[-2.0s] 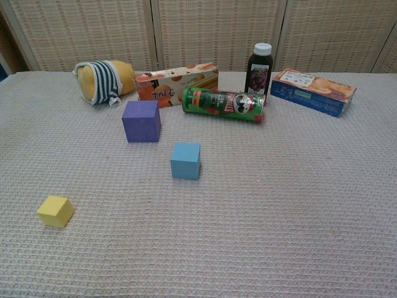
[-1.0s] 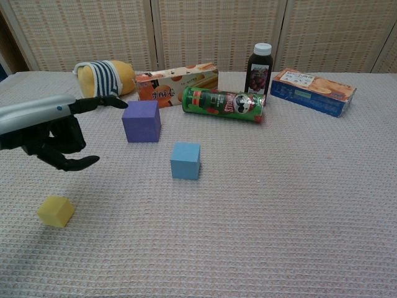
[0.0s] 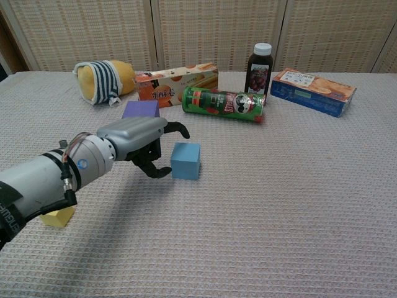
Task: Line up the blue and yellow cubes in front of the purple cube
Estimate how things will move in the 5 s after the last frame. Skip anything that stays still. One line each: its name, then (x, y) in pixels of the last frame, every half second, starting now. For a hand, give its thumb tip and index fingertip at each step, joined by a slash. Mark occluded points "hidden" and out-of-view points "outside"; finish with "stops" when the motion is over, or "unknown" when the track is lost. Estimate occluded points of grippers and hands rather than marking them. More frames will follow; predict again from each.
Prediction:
blue cube: (186, 161) (187, 160) (180, 154) (141, 148) (141, 147) (141, 148) (141, 148) (141, 148) (141, 148) (142, 144) (144, 141)
left robot hand: (171, 168)/(189, 138) (176, 167)/(188, 142) (170, 161)/(181, 137) (133, 154)/(142, 132) (132, 152)/(142, 130) (133, 153)/(145, 131) (135, 153)/(152, 123) (125, 192)/(148, 160) (118, 198)/(143, 163) (118, 198)/(143, 161) (123, 194)/(146, 158)

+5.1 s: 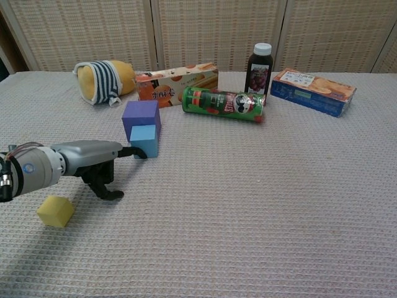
yellow cube: (56, 211) (56, 211) (56, 211) (56, 211) (56, 211) (56, 211) (69, 198) (119, 179) (132, 170) (137, 166) (144, 166)
left robot hand: (123, 194)/(146, 158) (122, 194)/(145, 158) (112, 200)/(138, 165) (83, 210)/(112, 175) (57, 221)/(81, 194) (54, 222)/(71, 203) (69, 208)/(82, 190) (120, 187)/(130, 171) (134, 178)/(142, 162) (140, 173)/(147, 158) (147, 174)/(154, 158)

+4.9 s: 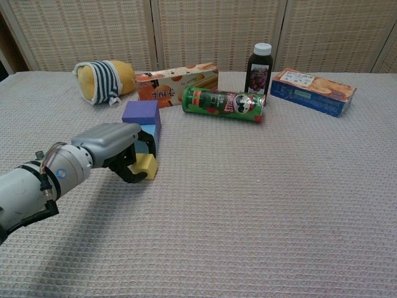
yellow cube: (144, 166) (144, 166) (145, 165) (145, 165) (145, 165) (145, 165) (146, 161) (145, 158) stops
left robot hand: (147, 174)/(154, 158) (144, 174)/(154, 158) (140, 173)/(152, 157) (125, 190)/(142, 170) (119, 208)/(141, 181) (124, 208)/(147, 177) (128, 205)/(149, 174) (127, 201)/(147, 170) (128, 198)/(148, 171) (129, 199)/(150, 168) (136, 202)/(157, 175)

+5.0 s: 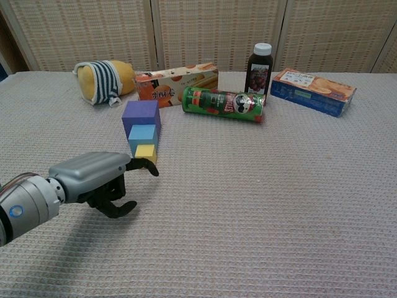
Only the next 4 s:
left robot hand: (136, 202)/(157, 175) (153, 187)/(174, 161) (148, 181)/(169, 158) (141, 178)/(161, 157) (136, 177)/(154, 158) (134, 176)/(151, 160) (141, 181)/(159, 163) (123, 184)/(142, 166) (124, 184)/(143, 165)

